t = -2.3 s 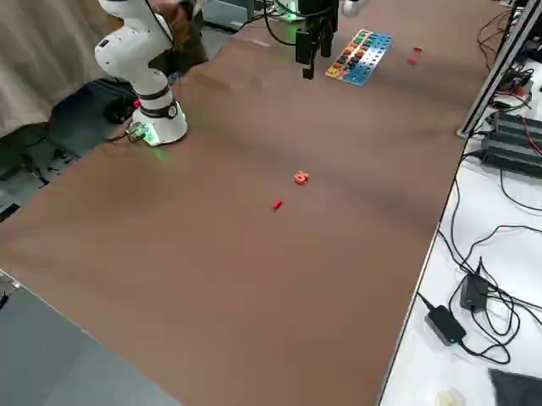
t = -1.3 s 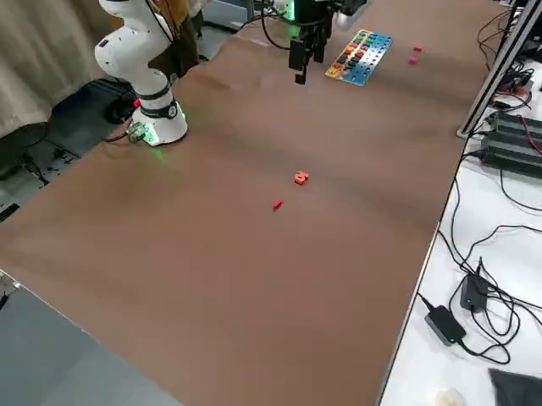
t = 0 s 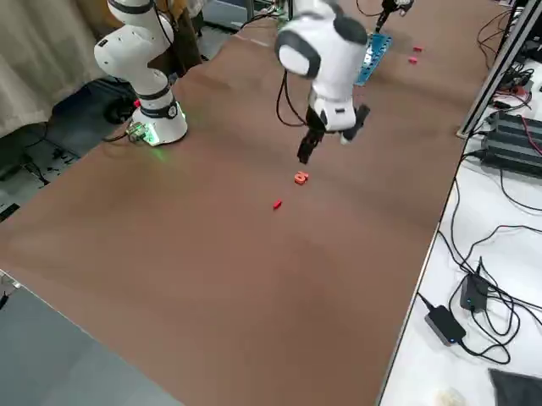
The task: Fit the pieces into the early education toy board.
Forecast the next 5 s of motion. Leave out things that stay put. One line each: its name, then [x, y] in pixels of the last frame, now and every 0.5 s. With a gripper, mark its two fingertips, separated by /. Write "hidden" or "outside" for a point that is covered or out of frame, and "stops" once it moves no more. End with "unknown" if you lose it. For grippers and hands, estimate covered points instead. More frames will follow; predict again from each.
blue educational toy board: [360, 57] [356, 64] [351, 71] [346, 80] [340, 92] [334, 101] [329, 109] [325, 114] stops
left gripper: [303, 163]/[302, 158] [303, 168]/[302, 163] [303, 172]/[302, 168] [301, 176]/[302, 172] [296, 178]/[302, 173] [297, 180]/[302, 175] [297, 182]/[303, 176] [297, 183]/[303, 177] [298, 183]/[303, 177] [298, 181]/[303, 176] [299, 178]/[304, 173]
right gripper: [376, 33]/[379, 31] [371, 40]/[374, 38] [366, 46]/[369, 44] [361, 54]/[364, 52] [357, 64]/[359, 63] [352, 71]/[354, 69] [347, 77]/[349, 76] [356, 74]/[358, 72] [386, 55]/[388, 52] [406, 48]/[408, 45] [411, 58]/[413, 54]

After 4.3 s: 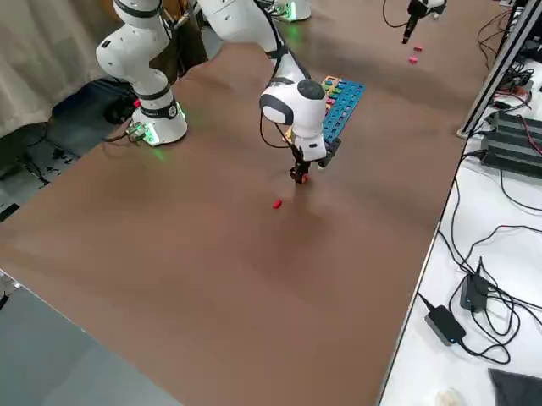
orange number 3 piece: [302, 178] [303, 175] [304, 169] [309, 152] [313, 135] [316, 127] [316, 131] [314, 133] [313, 132] stops
small pink piece: [412, 60] [412, 60] [412, 60] [412, 60] [412, 60] [412, 60] [412, 60] [412, 60] [412, 59] [412, 57] [399, 58]
left gripper: [298, 183]/[303, 177] [299, 179]/[304, 174] [300, 173]/[305, 168] [305, 156]/[310, 151] [310, 138]/[315, 133] [313, 130]/[318, 125] [313, 135]/[317, 130] [312, 137]/[316, 131] [310, 136]/[314, 131] stops
right gripper: [404, 44]/[406, 41] [409, 54]/[411, 50] [413, 62]/[415, 58] [413, 62]/[414, 59] [412, 62]/[414, 59] [412, 63]/[413, 59] [412, 62]/[413, 59] [412, 62]/[413, 59] [412, 60]/[413, 58] [412, 58]/[413, 56] [398, 60]/[400, 57]

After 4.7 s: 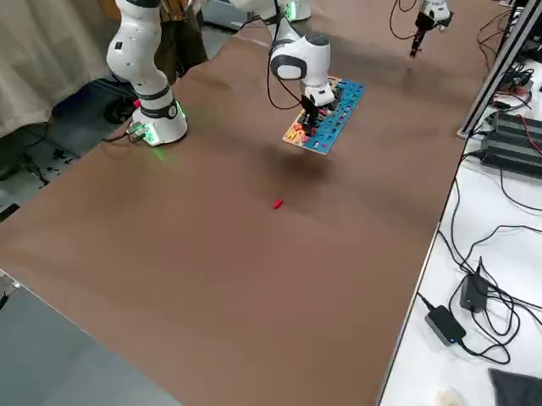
small pink piece: [412, 56] [390, 59] [367, 63] [344, 67] [339, 71] [335, 76] [330, 80] stops
left gripper: [307, 135]/[312, 130] [306, 136]/[310, 131] [305, 136]/[309, 131] [303, 137]/[307, 131] [302, 137]/[307, 131] [301, 136]/[307, 130] [301, 136]/[307, 129] [296, 145]/[302, 137] [292, 153]/[297, 145] [282, 180]/[286, 172] [274, 202]/[279, 193]
right gripper: [412, 58]/[413, 55] [389, 61]/[390, 59] [366, 65]/[368, 62] [343, 69]/[345, 66] [338, 73]/[340, 70] [334, 78]/[336, 74] [329, 82]/[331, 79] stops

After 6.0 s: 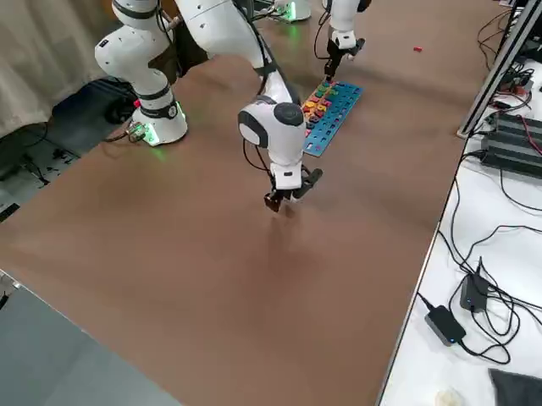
red number 1 piece: hidden hidden hidden [279, 203] [279, 203] [280, 203] [283, 199] [287, 193] [292, 185] [300, 169] [307, 153]
left gripper: [274, 211]/[279, 202] [274, 211]/[279, 202] [274, 210]/[279, 202] [274, 210]/[279, 202] [275, 209]/[279, 202] [275, 209]/[279, 202] [278, 205]/[282, 198] [282, 198]/[286, 192] [287, 190]/[291, 184] [296, 173]/[299, 167] [305, 156]/[308, 151]
right gripper: [328, 82]/[330, 79] [353, 71]/[355, 68] [377, 60]/[379, 57] [399, 51]/[400, 48] [406, 49]/[407, 46] [413, 47]/[415, 45] [416, 48]/[418, 45] stops

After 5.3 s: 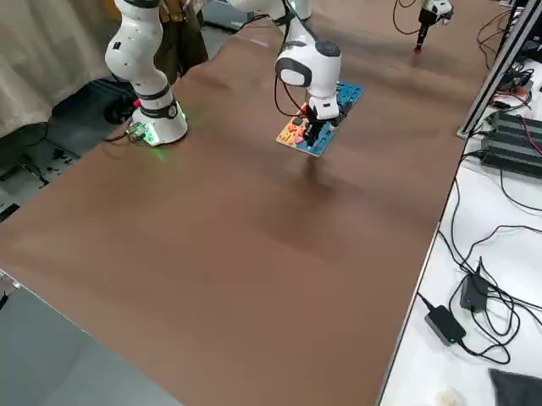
small red bar piece: [418, 49] [411, 47] [402, 46] [382, 50] [367, 55] [353, 60] [342, 67] [340, 78] [340, 81] stops
right gripper: [417, 51]/[418, 48] [410, 48]/[412, 45] [401, 47]/[403, 44] [381, 51]/[383, 48] [366, 56]/[368, 53] [352, 62]/[354, 58] [341, 68]/[343, 65] [339, 79]/[340, 76] [339, 82]/[340, 79] stops

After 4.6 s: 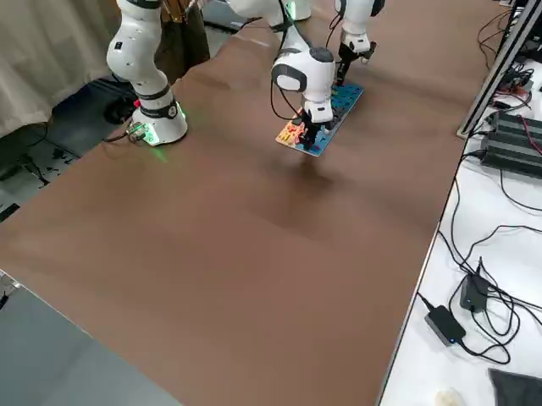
left gripper: [307, 150]/[310, 145] [306, 150]/[310, 144] [305, 150]/[310, 144] [305, 151]/[310, 144] [310, 137]/[315, 130] [315, 124]/[319, 117] [303, 105]/[315, 91] [290, 86]/[311, 66] [293, 79]/[315, 58] [300, 74]/[322, 55] [304, 72]/[326, 53]

